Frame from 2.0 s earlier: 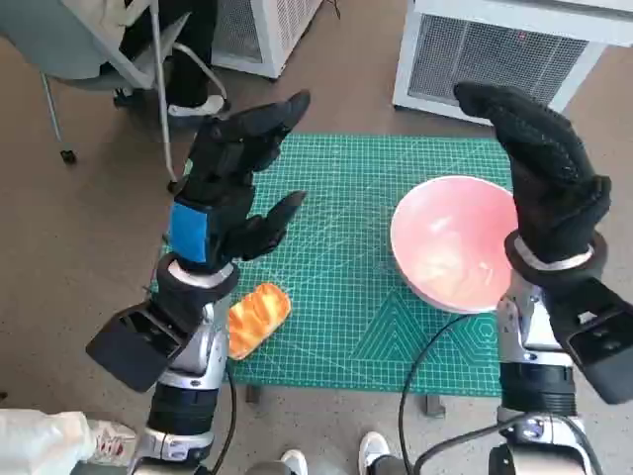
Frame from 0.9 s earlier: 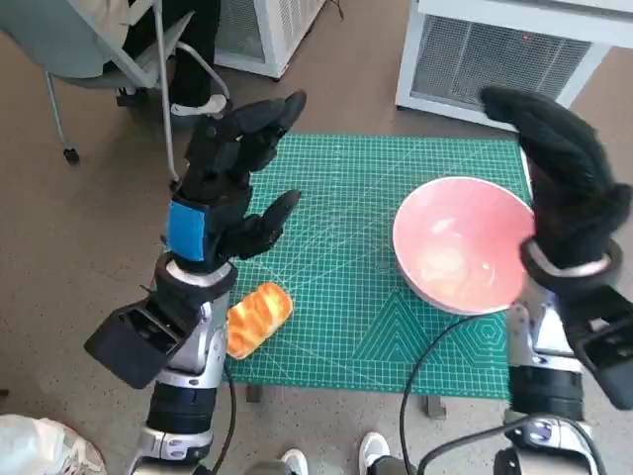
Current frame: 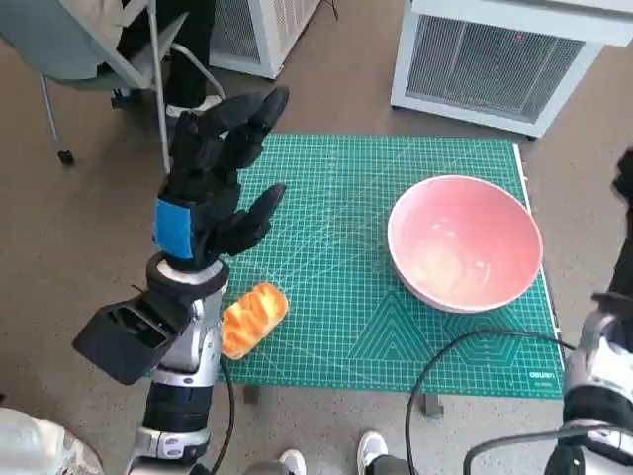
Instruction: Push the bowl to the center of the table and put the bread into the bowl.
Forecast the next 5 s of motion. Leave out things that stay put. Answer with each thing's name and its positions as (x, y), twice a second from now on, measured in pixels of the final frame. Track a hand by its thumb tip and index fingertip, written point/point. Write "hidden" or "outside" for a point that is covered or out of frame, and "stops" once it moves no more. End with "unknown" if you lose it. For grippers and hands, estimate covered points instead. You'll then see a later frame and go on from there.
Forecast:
pink bowl: (467, 244) (467, 244) (451, 243) (415, 239) (382, 235) (376, 234) stops
left robot hand: (284, 185)/(287, 88) (279, 183)/(279, 85) (268, 184)/(264, 89) (252, 198)/(245, 104) (238, 206)/(229, 111) (231, 251)/(227, 160) (226, 305)/(228, 219) (234, 340)/(237, 260) (260, 345)/(259, 273) (270, 333)/(265, 269) (277, 324)/(270, 267)
right robot hand: (631, 203)/(623, 158) (629, 209)/(579, 189) (570, 201)/(529, 190) (531, 180)/(491, 172) (503, 153)/(461, 148) (527, 144)/(466, 118) (565, 140)/(479, 86) (590, 152)/(483, 75) (597, 187)/(475, 95) (592, 190)/(466, 100) (587, 193)/(458, 106)

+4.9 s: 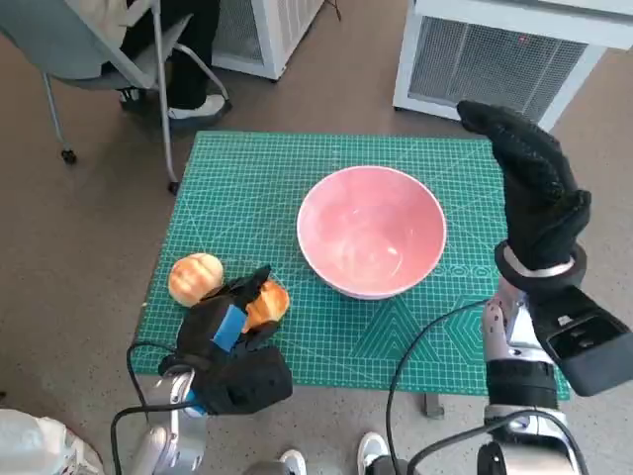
long bread loaf: (250, 315) (247, 306) (243, 298) (258, 241) (313, 185) (365, 198) (371, 220) (373, 233) (372, 243) (376, 242) (378, 234)
left robot hand: (278, 325)/(270, 267) (273, 320)/(269, 264) (267, 316)/(268, 261) (283, 268)/(284, 209) (333, 216)/(344, 156) (372, 227)/(405, 176) (365, 248)/(406, 195) (349, 252)/(394, 187) (261, 247)/(290, 161) (183, 272)/(202, 186) (176, 302)/(199, 226)
right robot hand: (587, 193)/(459, 105) (583, 195)/(456, 108) (579, 198)/(453, 111) (579, 200)/(454, 114) (584, 206)/(458, 118) (592, 215)/(464, 123) (598, 224)/(468, 127) (599, 231)/(469, 130) (596, 236)/(467, 134) (593, 237)/(466, 136) (587, 232)/(459, 135)

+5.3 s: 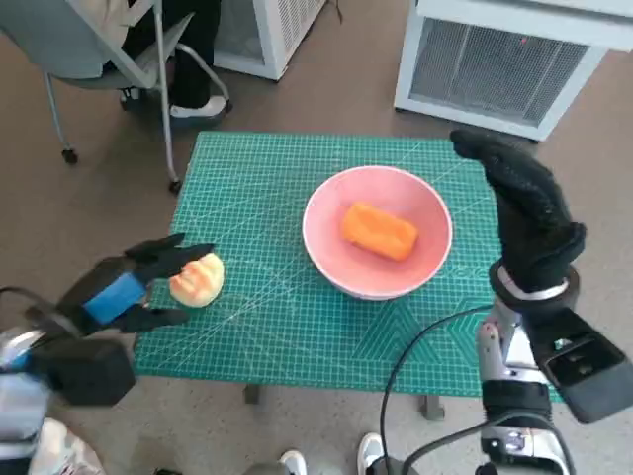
round bread bun: (196, 279) (196, 279) (191, 277) (197, 265) (230, 209) (309, 184) (353, 221) (356, 253) (357, 260) (360, 260) (363, 261)
left robot hand: (188, 317)/(215, 246) (207, 309)/(231, 248) (205, 298)/(225, 258) (211, 286)/(227, 253) (244, 238)/(262, 206) (317, 217)/(340, 191) (360, 249)/(385, 226) (360, 267)/(405, 225) (348, 244)/(385, 176) (335, 213)/(355, 118) (322, 181)/(325, 60)
right robot hand: (583, 227)/(453, 135) (583, 224)/(452, 133) (585, 225)/(454, 132) (589, 229)/(457, 133) (594, 229)/(461, 132) (595, 229)/(461, 132) (596, 236)/(462, 134) (605, 234)/(471, 131) (614, 218)/(478, 109) (623, 200)/(483, 81) (631, 182)/(489, 54)

